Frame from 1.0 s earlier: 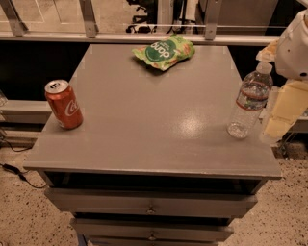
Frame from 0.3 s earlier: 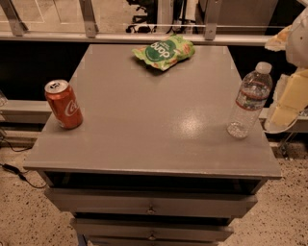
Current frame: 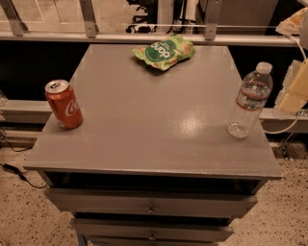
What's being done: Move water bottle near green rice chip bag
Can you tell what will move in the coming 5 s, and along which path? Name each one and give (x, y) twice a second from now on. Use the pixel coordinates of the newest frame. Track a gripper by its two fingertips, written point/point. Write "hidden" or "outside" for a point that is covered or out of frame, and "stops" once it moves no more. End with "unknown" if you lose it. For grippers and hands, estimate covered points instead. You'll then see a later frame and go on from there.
clear plastic water bottle: (250, 100) (250, 100) (250, 100) (250, 100) (250, 100) (250, 100) (251, 89) (251, 72) (253, 64) (251, 67) (239, 50)
robot gripper: (280, 114)/(278, 29) (286, 108)/(291, 24) (292, 112)/(303, 37) (277, 116)/(291, 49) (261, 115)/(275, 59) (244, 111)/(257, 69) (239, 95)/(251, 63) (239, 74)/(250, 51) (240, 63)/(252, 44) (238, 67)/(250, 48) (228, 50)/(239, 33)

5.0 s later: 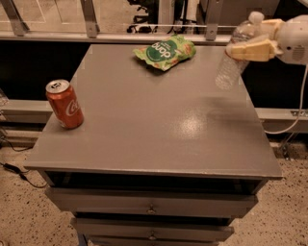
clear plastic water bottle: (239, 50) (223, 36) (207, 21) (198, 25) (190, 32) (188, 38) (186, 42) stops
robot gripper: (228, 50)/(239, 33) (213, 34)/(223, 20) (198, 18)/(206, 7) (187, 24)/(195, 10) (180, 31)/(188, 17) (178, 36)/(186, 22) (177, 41)/(185, 26) (176, 42)/(184, 27) (175, 41)/(183, 26) (176, 50)/(197, 18) (187, 55)/(211, 18)

